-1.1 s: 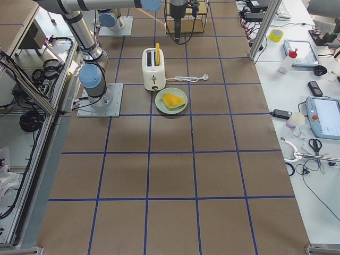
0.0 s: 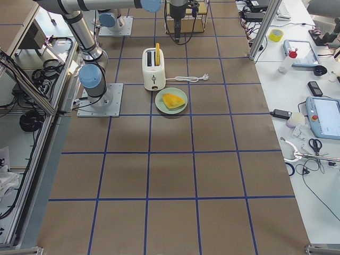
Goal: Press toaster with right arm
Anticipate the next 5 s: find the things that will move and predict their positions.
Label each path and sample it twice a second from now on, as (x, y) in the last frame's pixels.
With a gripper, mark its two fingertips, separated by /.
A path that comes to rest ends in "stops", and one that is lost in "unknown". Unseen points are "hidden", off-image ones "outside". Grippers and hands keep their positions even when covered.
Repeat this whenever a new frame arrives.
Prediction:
black robot gripper: (177, 43)/(177, 41) (178, 43)/(178, 42) (178, 45)/(178, 44) (179, 47)/(179, 46) (179, 57)/(179, 56) (175, 64)/(176, 64) (171, 72)/(172, 71) (163, 79)/(164, 79) (158, 82)/(159, 81) (156, 81)/(157, 81) (154, 81)/(155, 80)

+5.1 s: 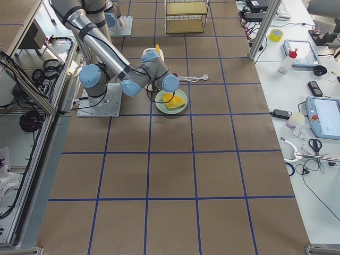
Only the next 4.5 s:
black robot gripper: (153, 81)/(154, 80) (153, 83)/(154, 83) (153, 85)/(154, 84) (153, 85)/(155, 85) (158, 84)/(159, 83) (163, 82)/(164, 82) (168, 80)/(169, 80) (171, 67)/(172, 67) (175, 55)/(175, 54) (176, 47)/(176, 46)

